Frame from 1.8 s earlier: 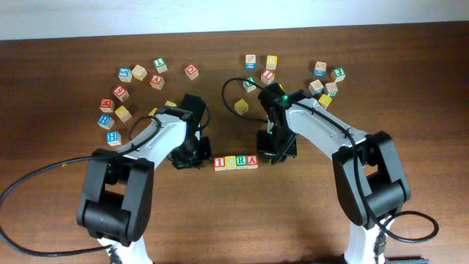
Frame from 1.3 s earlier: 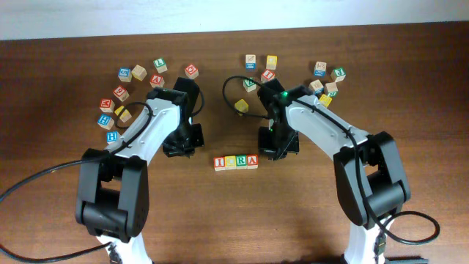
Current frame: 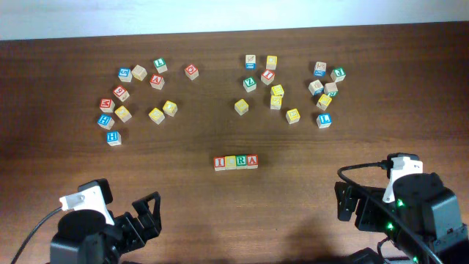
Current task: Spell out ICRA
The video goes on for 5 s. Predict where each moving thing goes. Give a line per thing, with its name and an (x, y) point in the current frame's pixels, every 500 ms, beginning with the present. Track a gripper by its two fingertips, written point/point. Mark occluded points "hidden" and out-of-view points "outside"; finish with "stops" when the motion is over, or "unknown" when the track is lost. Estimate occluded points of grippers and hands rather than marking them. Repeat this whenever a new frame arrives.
robot's right gripper: (337, 185)/(380, 190) (338, 181)/(381, 187) (346, 161)/(384, 167) (331, 155)/(370, 149) (328, 153)/(367, 146) (323, 156)/(361, 148) (319, 162)/(355, 155) (325, 160)/(363, 156) stops

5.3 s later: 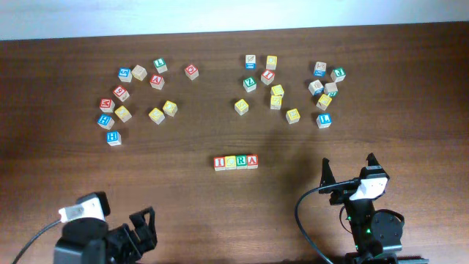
robot's left gripper: (108, 229)/(149, 211) (114, 179)/(156, 174) (118, 157)/(162, 161) (112, 160)/(155, 160) (118, 167)/(159, 168) (107, 173)/(146, 165) stops

